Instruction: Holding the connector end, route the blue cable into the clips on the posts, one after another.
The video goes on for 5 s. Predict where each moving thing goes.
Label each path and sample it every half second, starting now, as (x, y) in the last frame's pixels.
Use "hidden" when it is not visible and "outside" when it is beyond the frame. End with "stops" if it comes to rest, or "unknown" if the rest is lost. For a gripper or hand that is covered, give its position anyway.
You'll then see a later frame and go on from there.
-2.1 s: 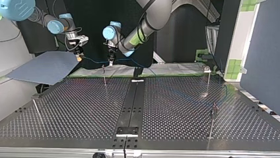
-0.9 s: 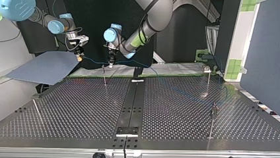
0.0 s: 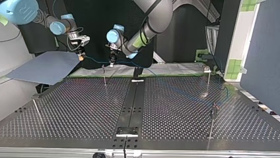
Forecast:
robot's left gripper: (111, 65) (111, 69) (112, 71) (114, 74) (114, 77) (111, 72) (113, 76) (113, 77) (113, 74) (109, 66) (108, 63)
robot's right gripper: (83, 57) (82, 59) (82, 62) (82, 65) (80, 68) stops

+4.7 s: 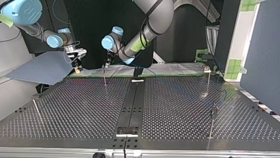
robot's left gripper: (107, 64) (109, 61) (106, 63) (106, 63) (106, 63) (102, 62) (97, 61) (98, 61) (103, 57) (114, 60) (127, 62)

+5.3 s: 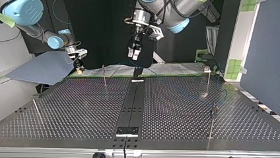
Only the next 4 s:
robot's left gripper: (132, 56) (140, 48) (146, 39) (154, 27) (155, 24) stops
robot's right gripper: (81, 71) (80, 71) (76, 73) (74, 75) stops

